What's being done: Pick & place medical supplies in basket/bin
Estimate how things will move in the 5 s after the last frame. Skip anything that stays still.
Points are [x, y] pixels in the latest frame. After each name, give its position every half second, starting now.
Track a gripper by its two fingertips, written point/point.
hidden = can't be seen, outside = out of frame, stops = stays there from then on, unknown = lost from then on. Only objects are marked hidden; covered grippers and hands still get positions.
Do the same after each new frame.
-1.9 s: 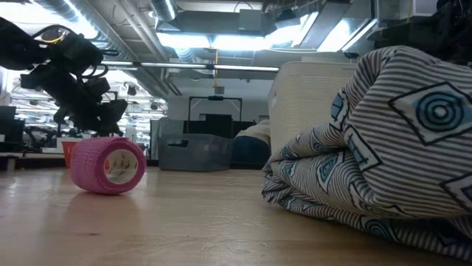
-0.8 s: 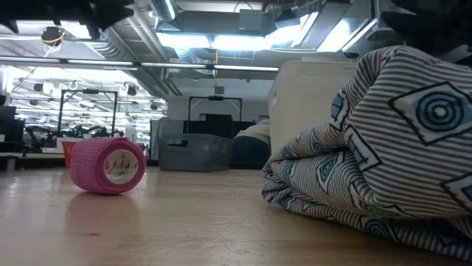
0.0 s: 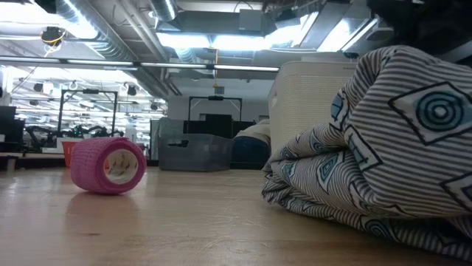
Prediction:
pink bandage roll: [108, 166] [108, 166] [108, 166] [108, 166] [108, 166] [108, 166] [108, 164] [104, 160] [92, 119] [108, 68] [165, 59]
robot's left gripper: [97, 10]/[90, 0] [103, 25]/[97, 16] stops
robot's right gripper: outside/[366, 3] [272, 28]/[274, 41] [201, 101]/[208, 99] [134, 108]/[150, 103] [143, 143]/[160, 134] [128, 164]/[150, 150] [123, 158]/[145, 149] [127, 159]/[139, 156] [122, 128]/[124, 128] [123, 65]/[124, 65] [180, 49]/[181, 49]

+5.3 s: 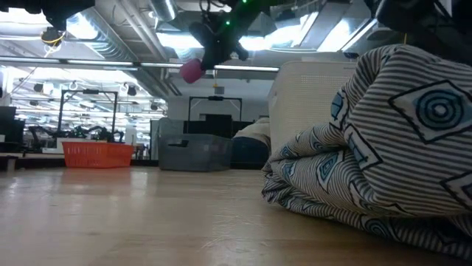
pink bandage roll: [192, 71] [193, 78] [198, 107] [189, 153] [183, 156] [190, 157] [194, 157] stops
robot's left gripper: [103, 27]/[98, 18] [103, 27]/[98, 18] [103, 27]/[98, 18] [103, 27]/[98, 18] [100, 20]/[90, 8] [112, 33]/[105, 23] [111, 35]/[104, 25] [111, 35]/[104, 25] [102, 25]/[90, 11] [87, 39]/[64, 20] [44, 91]/[17, 67]
robot's right gripper: [202, 69]/[203, 69] [203, 71]/[203, 72] [200, 68]/[204, 70] [198, 68]/[203, 70] [161, 52]/[164, 56] [144, 65]/[151, 65] [98, 5]/[134, 18] outside/[55, 63] outside outside/[48, 68] [1, 89]/[70, 83]

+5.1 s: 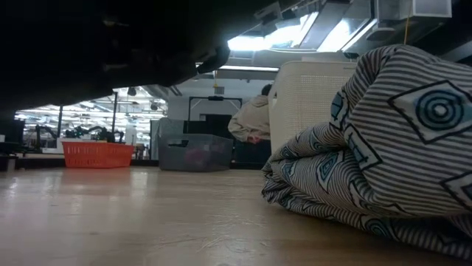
red bandage roll: hidden hidden hidden hidden hidden hidden hidden [200, 95] [204, 123] [205, 144] [205, 157]
robot's left gripper: [4, 93]/outside outside outside outside outside [57, 65]/[57, 64] [158, 63]/[158, 63] [191, 93]/[191, 93] [193, 130]/[193, 130] [196, 125]/[200, 124] [215, 102]/[214, 92]
robot's right gripper: outside/[69, 83] [1, 92]/[68, 82] [3, 95]/[69, 84] [4, 96]/[70, 86] [6, 98]/[71, 87] [13, 102]/[75, 91] [16, 103]/[77, 93] [16, 102]/[77, 93] [9, 105]/[74, 97] [8, 105]/[73, 97] [5, 105]/[71, 98]

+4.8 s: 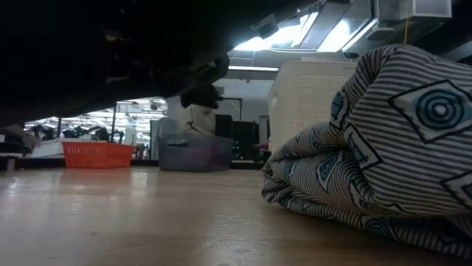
robot's left gripper: [213, 110]/[214, 103] [211, 45]/[202, 30] outside outside outside [51, 26]/[17, 8] [46, 24]/[9, 6] [44, 23]/[6, 5] [53, 20]/[19, 0] [47, 18]/outside [43, 17]/outside
robot's right gripper: [6, 105]/[72, 98] [3, 106]/[69, 99] outside/[46, 71] outside [246, 6]/[261, 8] [319, 59]/[337, 60] [465, 158]/outside [470, 156]/outside [400, 133]/[424, 137] [249, 65]/[274, 73] outside

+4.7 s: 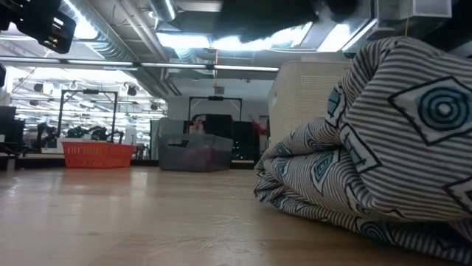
robot's left gripper: [47, 19]/outside [42, 17]/outside [35, 14]/outside [34, 14]/outside [27, 15]/outside [27, 18]/outside [28, 20]/outside [27, 19]/outside [22, 18]/outside stops
robot's right gripper: [217, 39]/[242, 44] outside outside outside outside outside [339, 100]/[347, 93] [400, 132]/[407, 114] [451, 157]/[451, 138] outside [471, 199]/outside

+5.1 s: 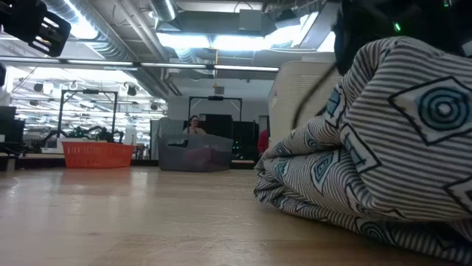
black bandage roll: hidden [308, 118] [198, 43] [178, 61] [170, 50] [161, 63] [183, 78] [193, 85] [190, 100] [185, 124] [179, 149]
robot's right gripper: [460, 196]/[462, 180] [301, 129]/[317, 131] [180, 30]/[199, 46] [164, 50]/[181, 62] [159, 43]/[175, 55] [149, 55]/[165, 63] [177, 79]/[193, 82] [183, 84]/[198, 86] [181, 84]/[202, 86] [181, 84]/[202, 86] [146, 76]/[168, 83]

